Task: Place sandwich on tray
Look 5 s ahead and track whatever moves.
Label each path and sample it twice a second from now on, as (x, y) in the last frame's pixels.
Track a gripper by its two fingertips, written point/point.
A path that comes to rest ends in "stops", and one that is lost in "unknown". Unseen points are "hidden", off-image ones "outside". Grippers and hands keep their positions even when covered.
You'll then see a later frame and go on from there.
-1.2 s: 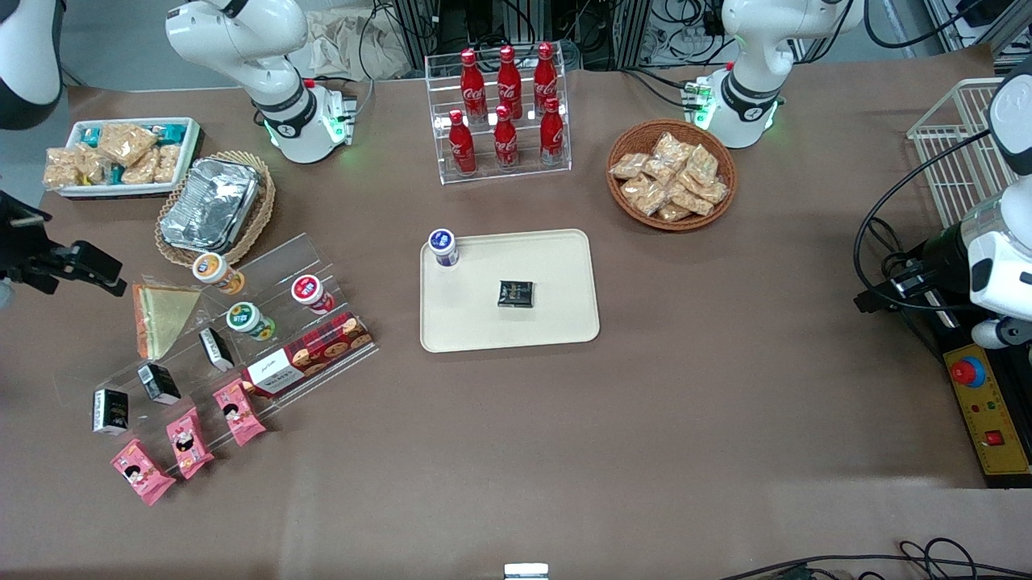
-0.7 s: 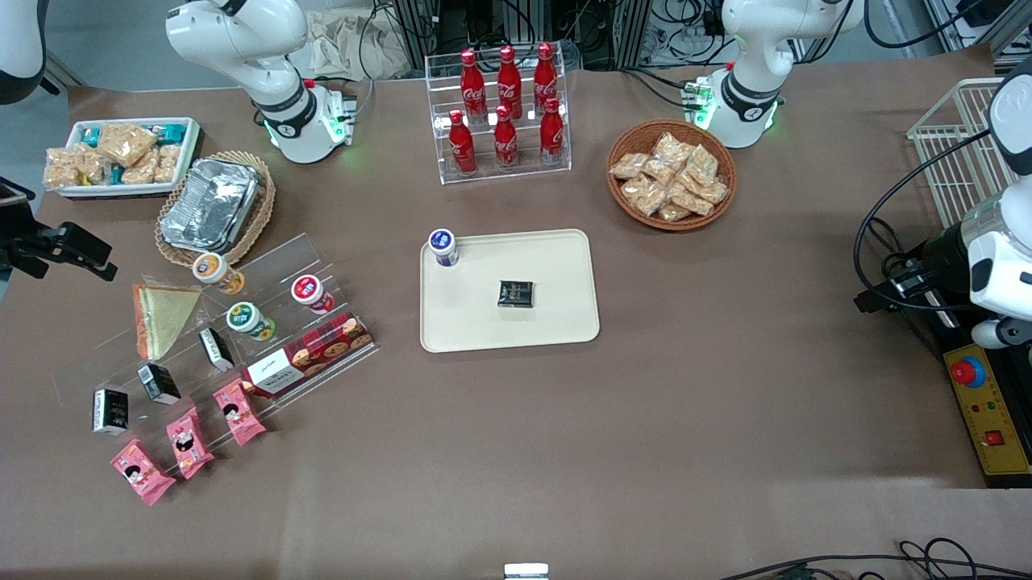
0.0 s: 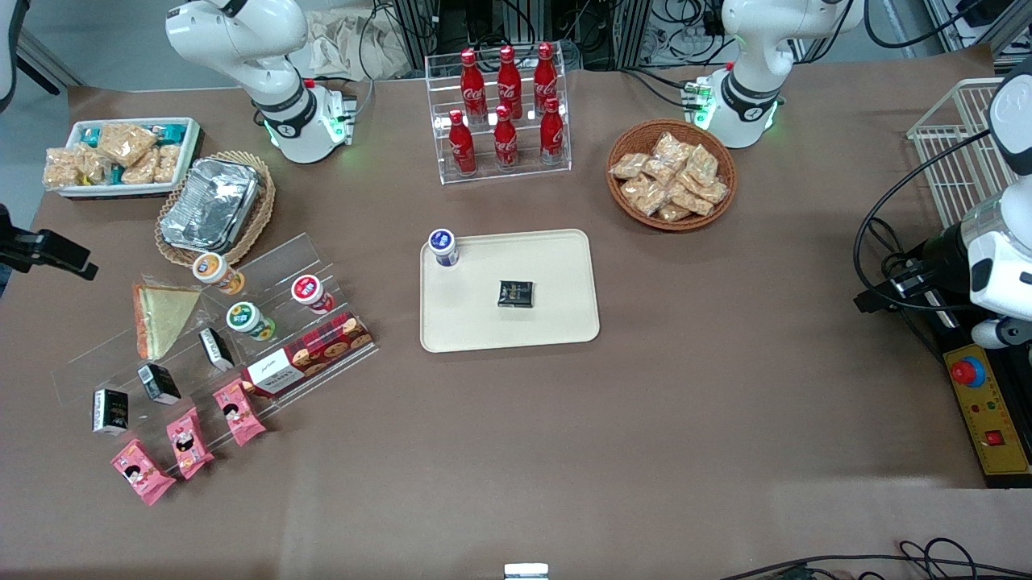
wrapped triangular sandwich: (163, 317) (163, 317) (163, 317) (163, 317) (161, 319) (134, 312) (188, 302) (314, 300) (440, 305) (488, 323) (503, 324)
gripper: (34, 267)/(93, 274) (39, 280)/(91, 291) (104, 304)/(149, 314) (135, 306)/(174, 315) (154, 310)/(170, 315) (126, 306)/(137, 308) (168, 287)/(180, 287) (305, 277)/(316, 272) (426, 290)/(433, 282) (469, 319)/(473, 311) (498, 328)/(498, 320)

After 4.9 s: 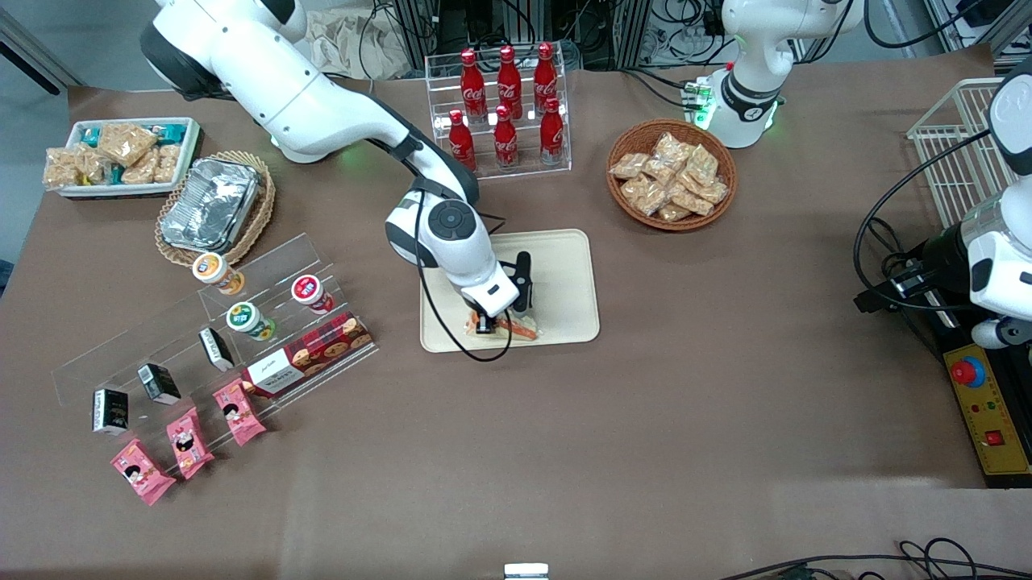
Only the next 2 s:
gripper: (494, 326)/(495, 318) (500, 334)/(500, 315) (487, 342)/(493, 304) (438, 300)/(460, 259) (248, 297)/(300, 263)

